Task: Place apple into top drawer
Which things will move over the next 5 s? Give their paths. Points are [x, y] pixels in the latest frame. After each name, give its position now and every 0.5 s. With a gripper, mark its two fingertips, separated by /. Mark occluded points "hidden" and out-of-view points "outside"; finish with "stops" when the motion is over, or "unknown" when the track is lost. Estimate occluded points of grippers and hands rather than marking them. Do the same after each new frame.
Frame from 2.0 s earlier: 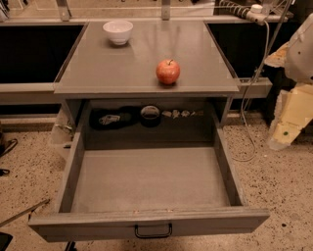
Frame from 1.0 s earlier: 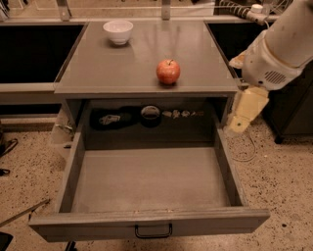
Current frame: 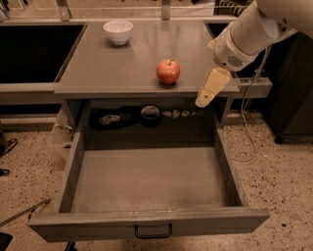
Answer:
robot gripper with yellow fingers: [200, 104]/[208, 45] [196, 94]/[206, 36] [195, 80]/[206, 27] [194, 78]/[206, 28] [189, 82]/[201, 38] [183, 90]/[192, 48] [179, 90]/[186, 48] [171, 90]/[175, 49] [167, 90]/[172, 49] [165, 88]/[168, 49] [164, 88]/[167, 52]

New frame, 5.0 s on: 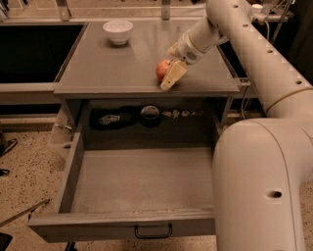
red apple: [168, 72] [168, 69] [171, 71] [176, 75] [181, 79] [175, 110] [177, 118] [172, 139] [167, 157] [165, 162] [164, 164]
robot gripper with yellow fingers: [164, 88]/[167, 52] [163, 83]/[165, 57] [166, 85]/[167, 60] [170, 90]/[172, 63] [174, 96]/[177, 65] [168, 126]/[171, 97] [169, 134]/[173, 104] [166, 154]/[169, 126] [160, 172]/[164, 145] [158, 176]/[163, 149] [157, 177]/[163, 151]

